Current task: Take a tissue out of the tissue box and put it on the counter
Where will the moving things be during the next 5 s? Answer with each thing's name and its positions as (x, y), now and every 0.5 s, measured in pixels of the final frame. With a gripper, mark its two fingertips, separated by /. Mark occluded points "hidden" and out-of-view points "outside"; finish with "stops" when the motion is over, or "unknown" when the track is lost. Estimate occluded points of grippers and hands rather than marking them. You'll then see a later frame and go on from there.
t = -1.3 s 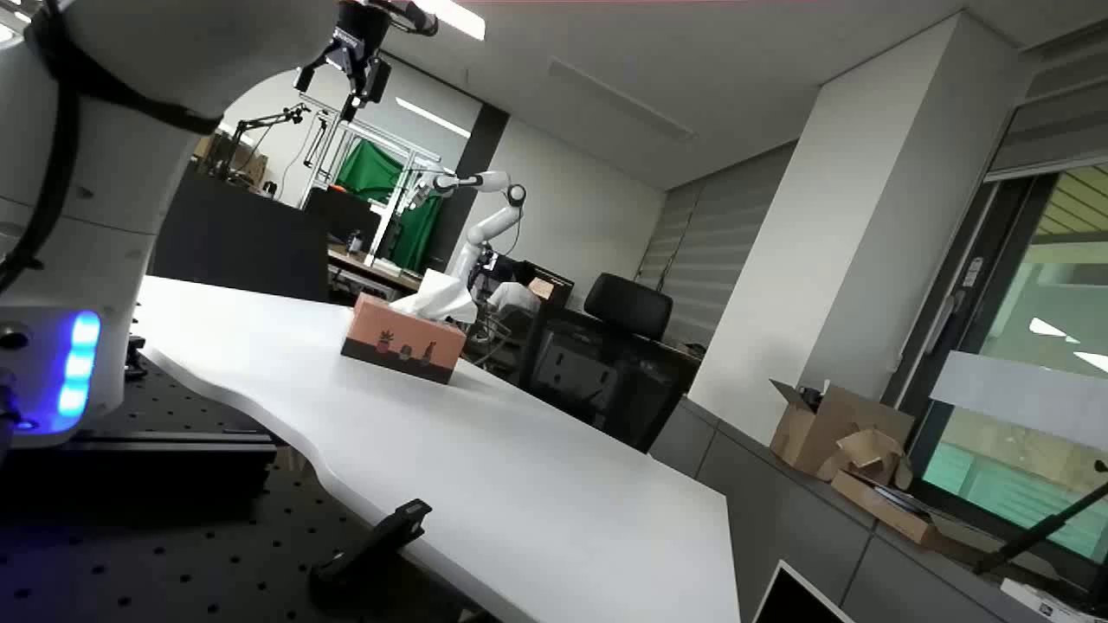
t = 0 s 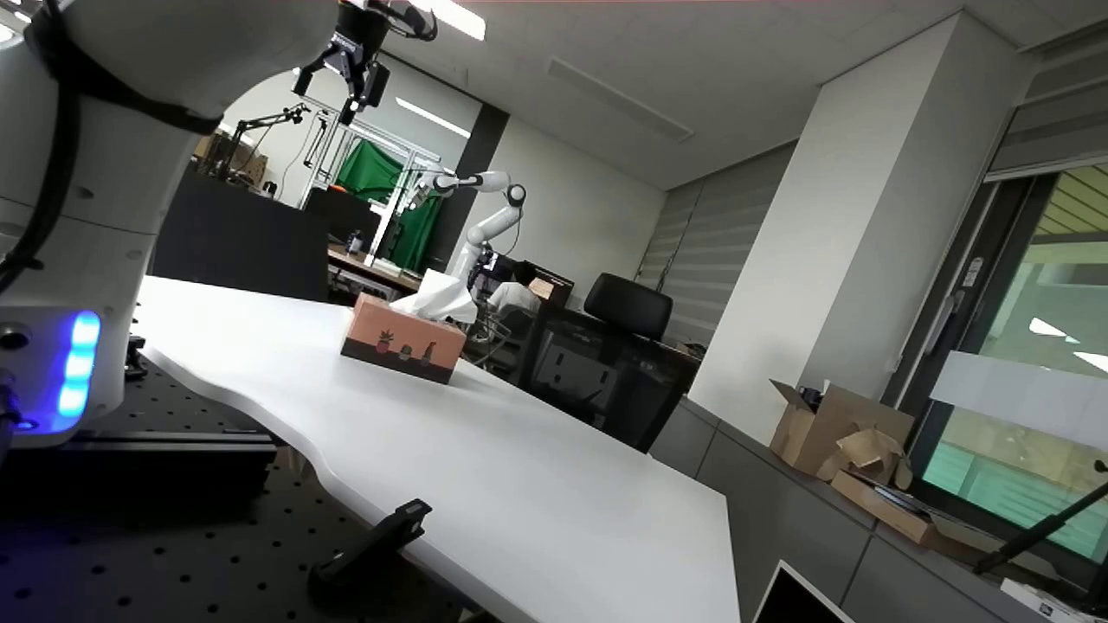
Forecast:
gripper: (345, 122)/(302, 95) (379, 148)/(338, 123) (382, 152)/(341, 128) (388, 158)/(349, 134) (436, 200)/(402, 179) (485, 236)/(455, 217) (516, 244)/(488, 228) (517, 244)/(490, 229) (518, 247)/(490, 231) (516, 270)/(490, 255) (492, 284)/(474, 271)

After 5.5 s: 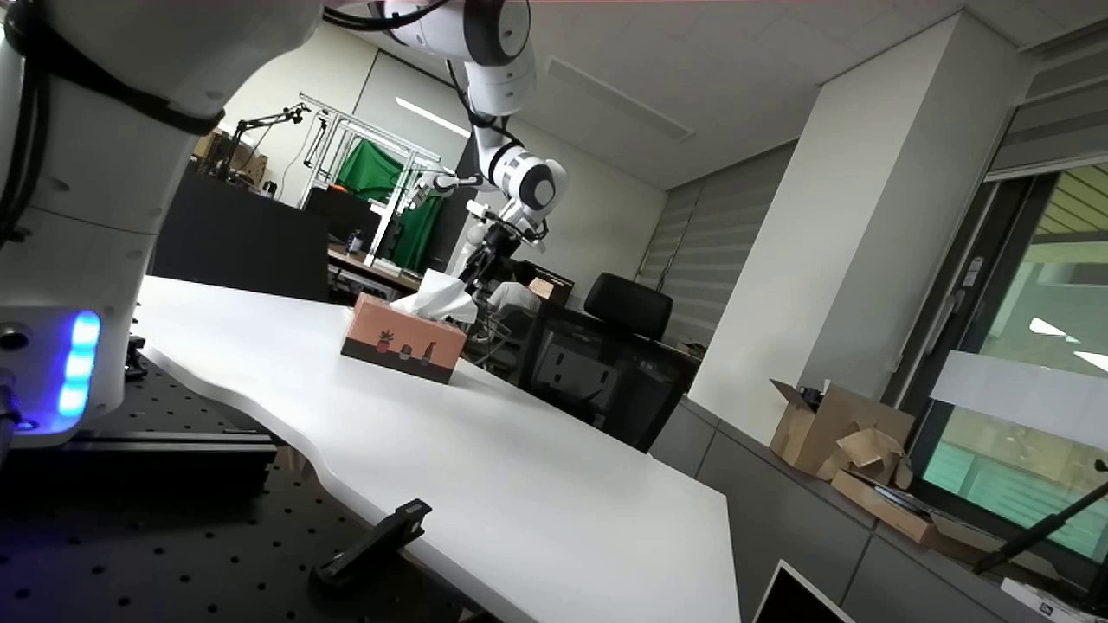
white tissue: (440, 299) (440, 299) (440, 299) (451, 301) (481, 296) (540, 309) (588, 324) (603, 372) (609, 389) (604, 400) (603, 432)
pink and black tissue box: (403, 339) (403, 339) (403, 339) (407, 341) (428, 350) stops
gripper: (468, 293)/(461, 283) (463, 299)/(461, 293) (464, 295)/(464, 294) (486, 286)/(486, 286) (523, 263)/(523, 263) (571, 275)/(571, 275) (617, 279)/(617, 279) (631, 323)/(631, 323) (633, 327)/(632, 327) (630, 333)/(629, 333) (625, 384)/(624, 384)

